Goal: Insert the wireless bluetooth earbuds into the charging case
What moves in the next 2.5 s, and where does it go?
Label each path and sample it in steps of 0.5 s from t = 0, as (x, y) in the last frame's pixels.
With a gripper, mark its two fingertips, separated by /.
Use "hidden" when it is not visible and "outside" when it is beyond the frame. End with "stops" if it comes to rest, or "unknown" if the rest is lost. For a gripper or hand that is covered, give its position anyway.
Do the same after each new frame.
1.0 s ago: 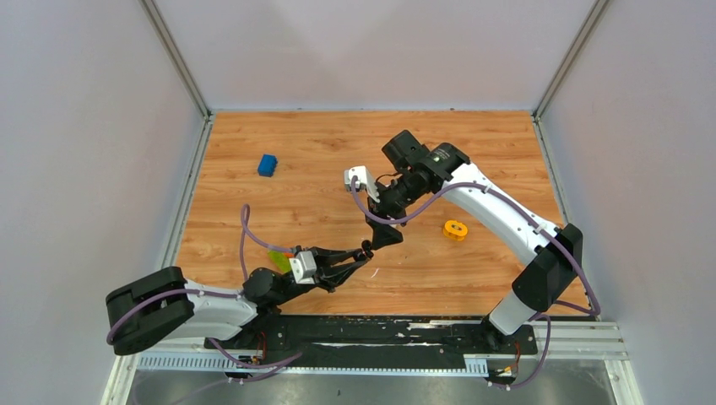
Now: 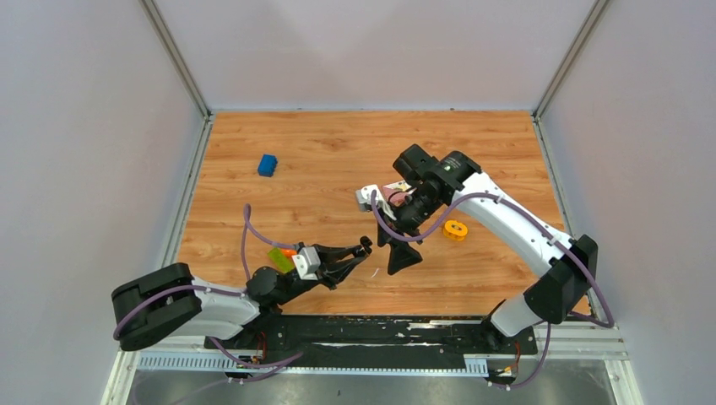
robot's right gripper: (389, 272)/(379, 247) (379, 267)/(372, 241) (389, 274)/(379, 245) (384, 273)/(375, 245) (390, 269)/(389, 240) (398, 222)/(417, 194)

